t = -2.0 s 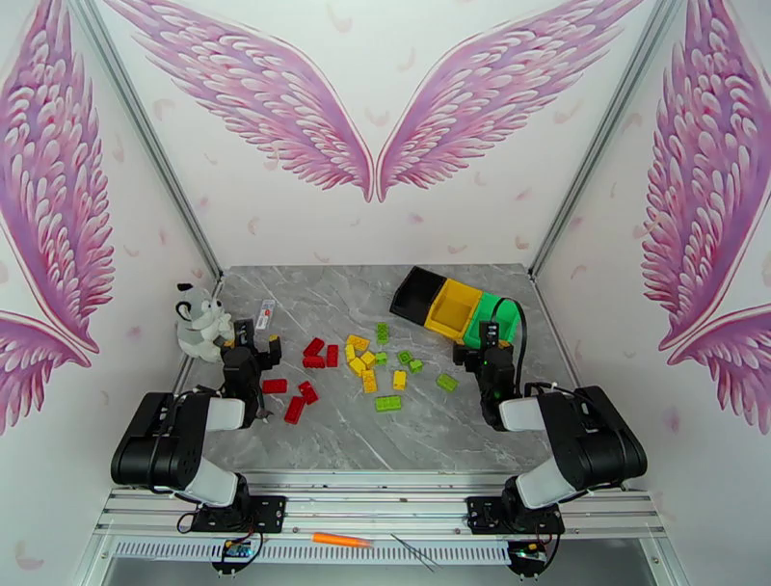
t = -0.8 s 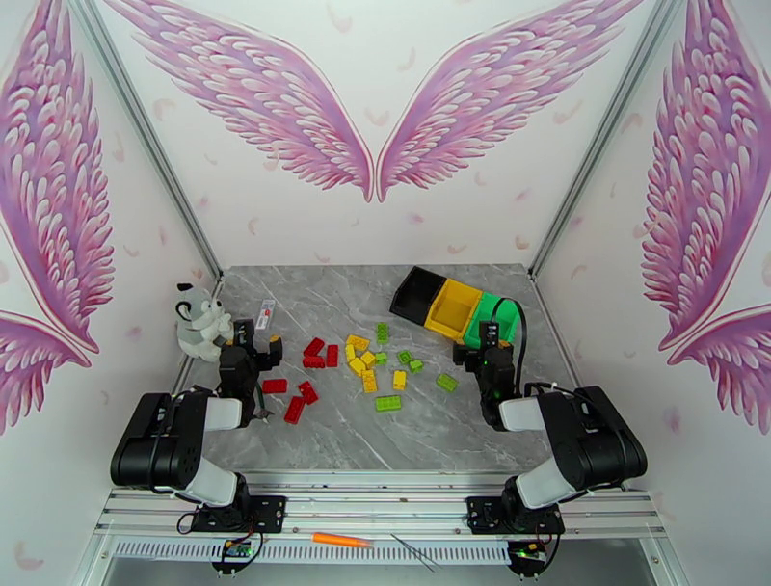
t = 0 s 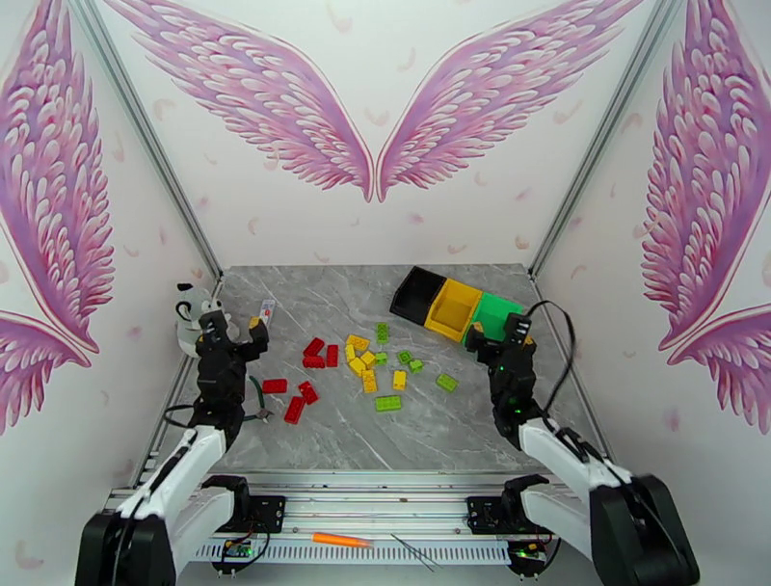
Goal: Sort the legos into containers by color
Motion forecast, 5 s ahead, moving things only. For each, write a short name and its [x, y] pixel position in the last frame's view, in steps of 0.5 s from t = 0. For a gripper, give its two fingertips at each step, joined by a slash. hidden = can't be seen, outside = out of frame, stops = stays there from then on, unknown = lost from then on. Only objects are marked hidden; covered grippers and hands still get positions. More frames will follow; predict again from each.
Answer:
left gripper: [202, 335]/[255, 321] [220, 334]/[269, 323] [318, 347]/[358, 351] [318, 351]/[358, 354] [319, 351]/[358, 355] [319, 352]/[359, 356] [320, 352]/[360, 356] [323, 352]/[363, 357] [366, 358]/[399, 377] [401, 369]/[425, 399] [388, 361]/[416, 389]
right gripper: [477, 326]/[529, 340] [459, 322]/[504, 328] [432, 368]/[469, 359] [435, 382]/[465, 370] [433, 380]/[462, 371] [432, 377]/[460, 372] [417, 379]/[434, 371] [417, 379]/[430, 373] [437, 361]/[451, 357] [481, 312]/[494, 312] [477, 303]/[507, 307]

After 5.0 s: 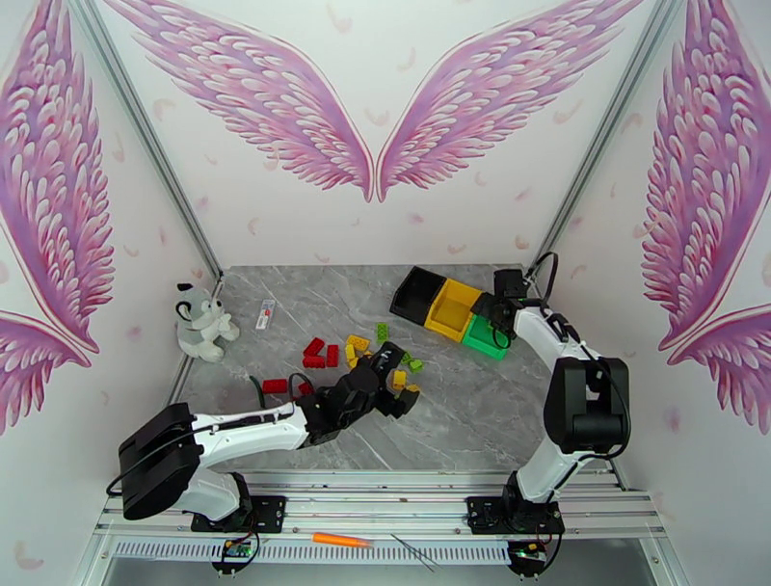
long green lego brick: hidden hidden [388, 403] [388, 403] [388, 403] hidden hidden [489, 334] hidden [489, 334] [489, 334]
left gripper: [388, 361]/[416, 389] [356, 354]/[388, 371] [329, 349]/[365, 356] [324, 349]/[362, 355] [326, 351]/[364, 357] [339, 354]/[375, 365] [389, 369]/[415, 396] [399, 370]/[422, 400] [371, 354]/[399, 376] [348, 349]/[381, 363] [340, 348]/[375, 359]
right gripper: [477, 303]/[507, 307] [426, 349]/[455, 342] [383, 389]/[411, 373] [374, 405]/[399, 388] [381, 400]/[401, 386] [407, 374]/[420, 365] [469, 331]/[482, 329] [482, 308]/[507, 312] [444, 312]/[475, 311] [417, 359]/[444, 346] [409, 382]/[430, 363]

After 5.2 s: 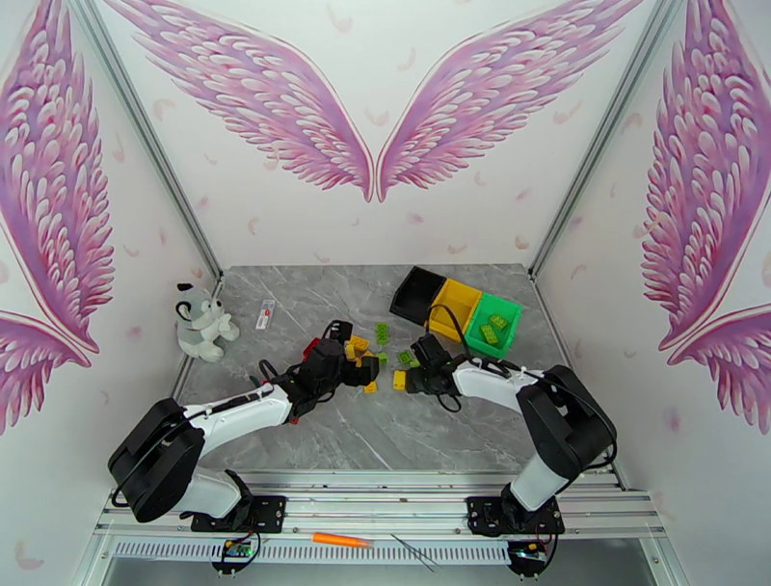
small green lego brick: [416, 365] hidden hidden hidden hidden [501, 326] [501, 326] [501, 326] hidden hidden hidden
left gripper: [340, 348]/[375, 359] [354, 352]/[387, 369] [369, 356]/[399, 378] [396, 372]/[420, 402] [391, 364]/[415, 391] [351, 346]/[383, 361] [330, 343]/[365, 351] [329, 345]/[364, 352] [343, 349]/[376, 361] [366, 355]/[395, 376] [377, 357]/[405, 382]
right gripper: [410, 382]/[429, 363] [419, 366]/[435, 352] [429, 349]/[442, 342] [471, 324]/[485, 322] [479, 310]/[504, 312] [435, 322]/[464, 318] [401, 346]/[428, 335] [397, 356]/[417, 347] [422, 346]/[437, 342] [460, 331]/[473, 329] [475, 320]/[492, 319]

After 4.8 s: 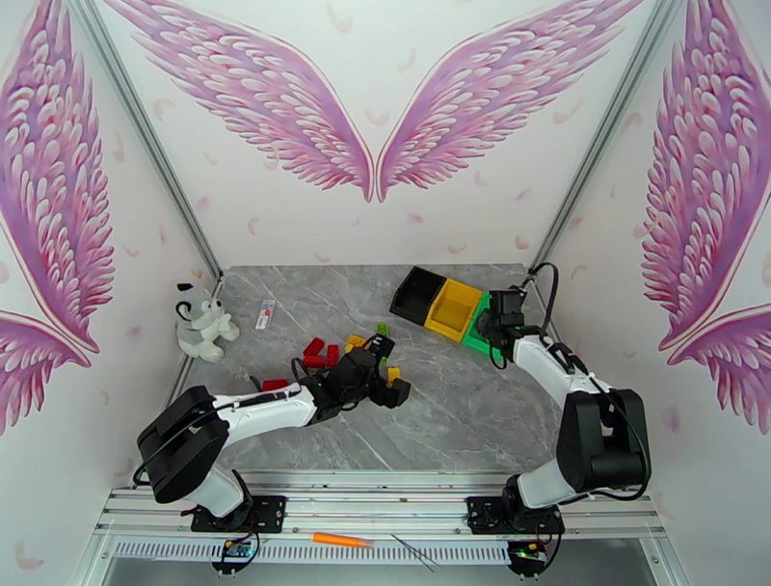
green lego brick: [382, 333] [382, 333] [382, 333] [382, 333] [382, 333] [382, 333] hidden hidden hidden [489, 328] [489, 328]
left gripper: [379, 359]/[407, 385] [373, 353]/[401, 377] [345, 346]/[376, 361] [325, 344]/[359, 352] [323, 345]/[358, 352] [341, 348]/[374, 361] [368, 351]/[398, 374] [369, 350]/[398, 373] [370, 348]/[399, 371] [331, 345]/[365, 353] [323, 344]/[359, 351]
right gripper: [483, 322]/[495, 321] [463, 318]/[488, 317] [412, 320]/[441, 315] [377, 328]/[402, 322] [374, 334]/[393, 329] [387, 331]/[401, 327] [414, 324]/[430, 320] [438, 318]/[461, 316] [461, 312]/[492, 312] [388, 334]/[416, 324] [375, 341]/[398, 335]

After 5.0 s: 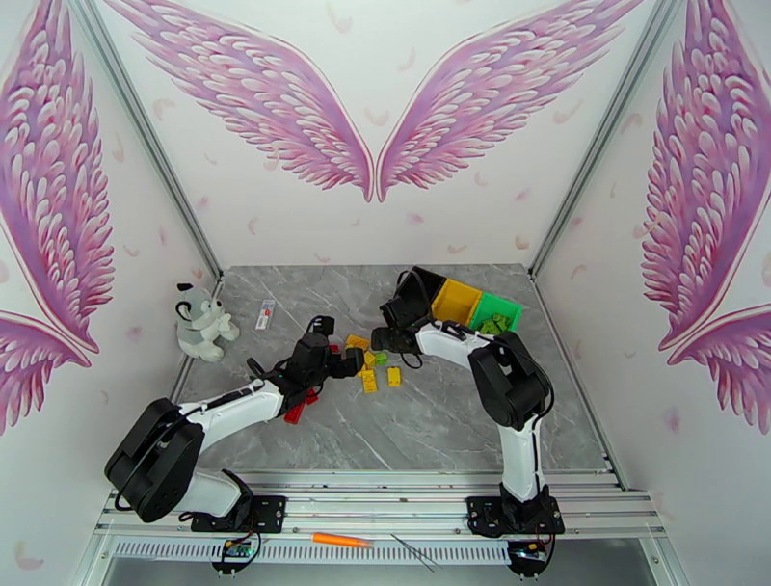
small green lego brick: [381, 358] [380, 358] hidden hidden hidden hidden [478, 327] [478, 327] [478, 327] [478, 327] hidden
left gripper: [323, 344]/[359, 351] [324, 344]/[360, 351] [347, 345]/[382, 356] [385, 348]/[419, 364] [399, 351]/[432, 368] [374, 354]/[409, 367] [349, 357]/[385, 365] [348, 359]/[383, 368] [346, 362]/[381, 371] [345, 364]/[379, 374] [389, 321]/[422, 335]
right gripper: [375, 341]/[398, 335] [370, 351]/[392, 346] [393, 348]/[411, 344] [434, 338]/[449, 335] [453, 334]/[468, 331] [436, 340]/[459, 334] [420, 346]/[451, 338] [412, 355]/[436, 347] [403, 364]/[422, 356] [394, 373]/[407, 365] [440, 320]/[453, 317]

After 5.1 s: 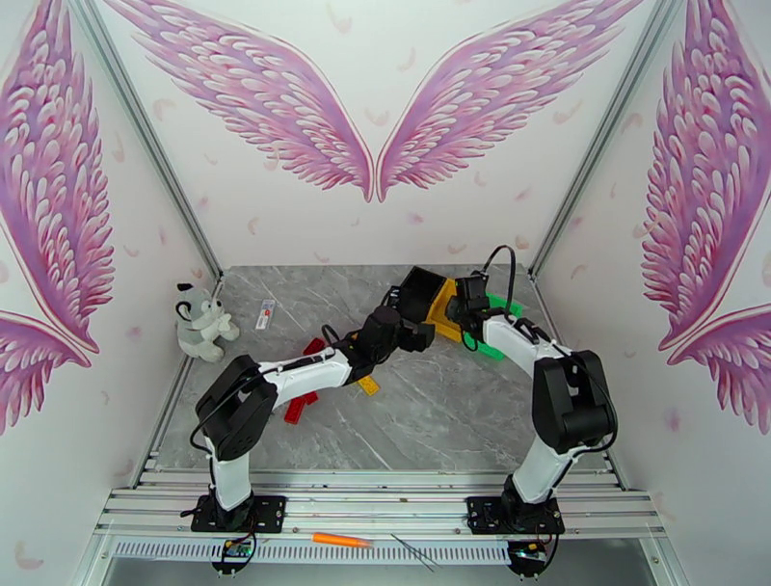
long yellow lego brick: [366, 383] [366, 383] [366, 383] [366, 383] [372, 380] [382, 375] hidden hidden hidden hidden hidden
left gripper: [398, 312]/[430, 327] [389, 310]/[423, 323] [341, 336]/[377, 342] [301, 368]/[339, 366] [298, 375]/[337, 373] [310, 368]/[347, 370] [355, 329]/[392, 336] [396, 298]/[429, 308] [374, 314]/[407, 323] [337, 339]/[373, 344] [311, 358]/[348, 358]
right gripper: [449, 310]/[463, 307] [437, 308]/[464, 307] [398, 334]/[426, 323] [367, 385]/[388, 362] [366, 396]/[382, 373] [376, 388]/[390, 373] [413, 354]/[425, 345] [440, 314]/[460, 311] [424, 308]/[451, 304] [396, 327]/[423, 317] [373, 351]/[394, 336]

